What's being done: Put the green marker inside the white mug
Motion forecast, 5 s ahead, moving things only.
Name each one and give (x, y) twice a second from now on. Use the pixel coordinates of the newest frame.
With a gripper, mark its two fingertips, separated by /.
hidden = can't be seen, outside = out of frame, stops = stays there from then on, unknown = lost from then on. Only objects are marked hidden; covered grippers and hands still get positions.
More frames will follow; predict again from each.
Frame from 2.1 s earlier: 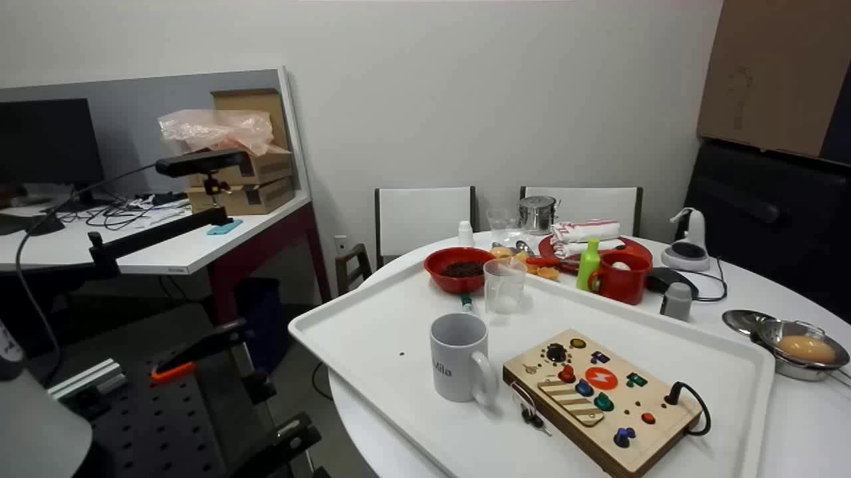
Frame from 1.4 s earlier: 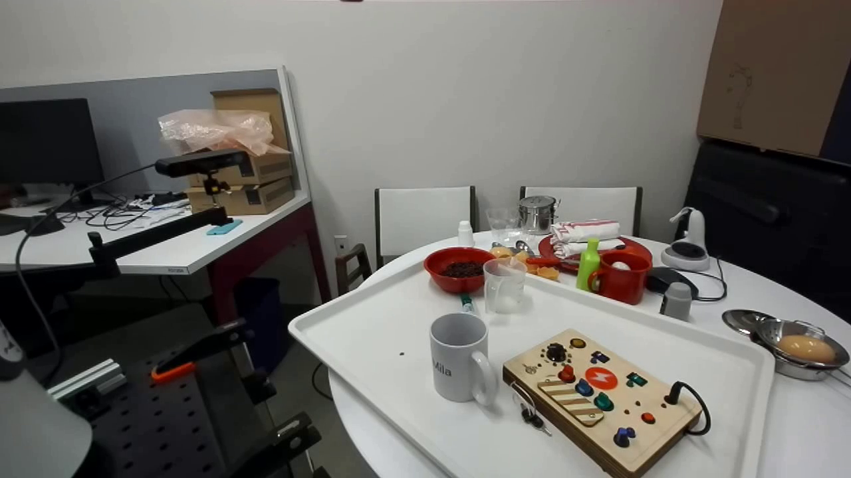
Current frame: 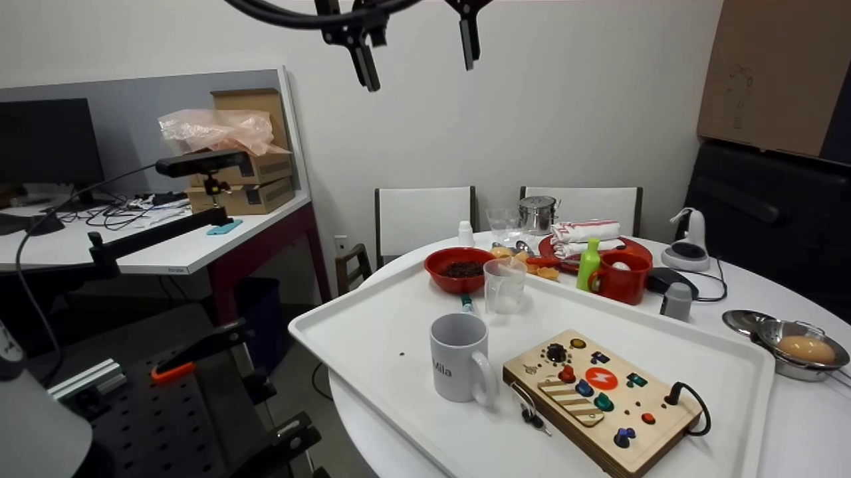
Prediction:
gripper: (468, 73)/(380, 94) (442, 70)/(365, 93) (443, 94)/(382, 126) (452, 172)/(392, 194) (445, 196)/(386, 208) (442, 209)/(383, 220) (441, 235)/(388, 246) (466, 256)/(414, 266) (490, 269)/(434, 278) (528, 303)/(468, 314) (503, 277)/(453, 295)

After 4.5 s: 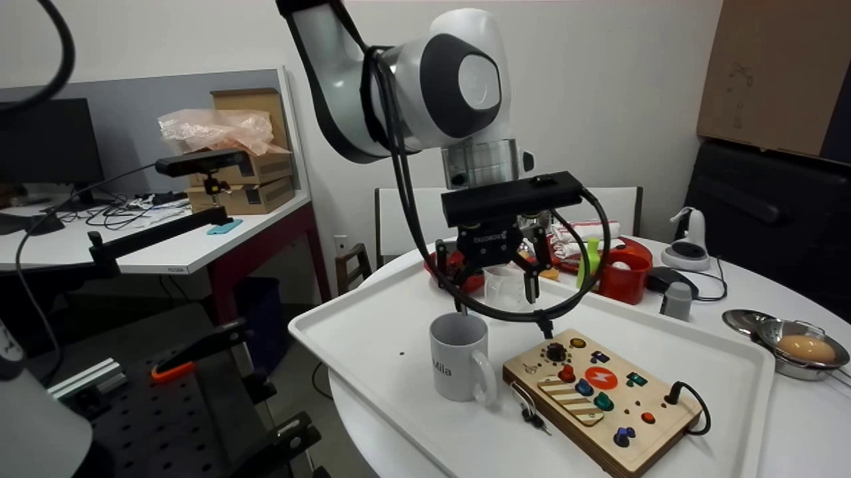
gripper: (528, 303)/(467, 314) (505, 279)/(454, 297) (495, 255)/(447, 269) (492, 254)/(444, 266) (487, 273)/(437, 282) (484, 283)/(435, 289) (481, 300)/(432, 304) (480, 305)/(433, 308) (481, 310)/(435, 314) (496, 309)/(449, 316) (499, 317)/(453, 323)

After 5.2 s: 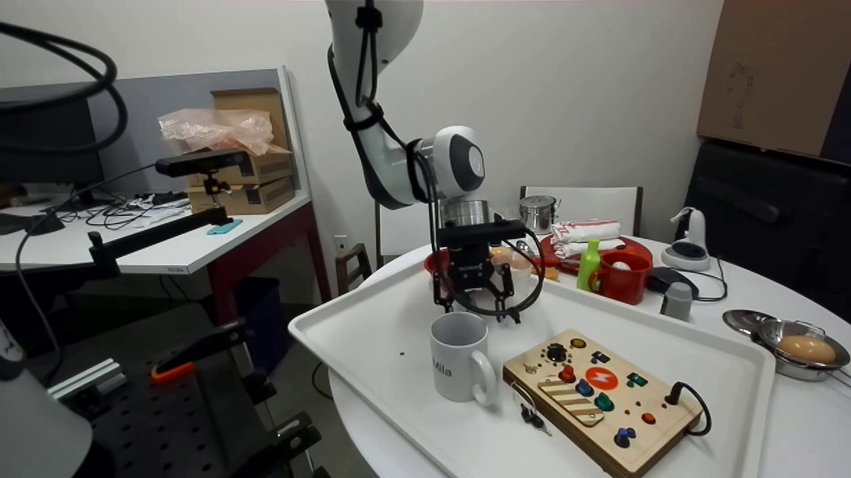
green marker: (471, 311) (473, 311) (476, 311) (487, 286) (504, 231) (508, 204) (509, 208) (522, 241) (511, 277) (493, 284) (480, 286)
gripper: (498, 321)/(455, 326) (488, 327)/(468, 330) (485, 327)/(474, 328) (498, 297)/(487, 300) (527, 227)/(516, 233) (530, 188)/(519, 194) (529, 194)/(518, 201) (554, 226)/(541, 234) (541, 268)/(527, 278) (521, 264)/(508, 274) (504, 271)/(493, 280)

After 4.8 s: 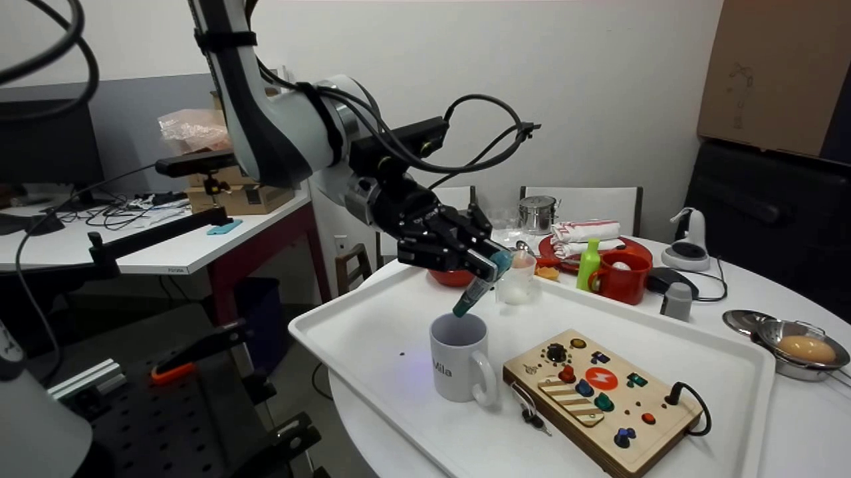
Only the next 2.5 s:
green marker: (481, 283) (479, 290) (476, 298) (466, 313) (456, 327) (449, 337)
gripper: (510, 265)/(498, 274) (500, 274)/(489, 283) (503, 275)/(488, 288) (510, 262)/(472, 293) (526, 214)/(484, 250) (538, 133)/(489, 183)

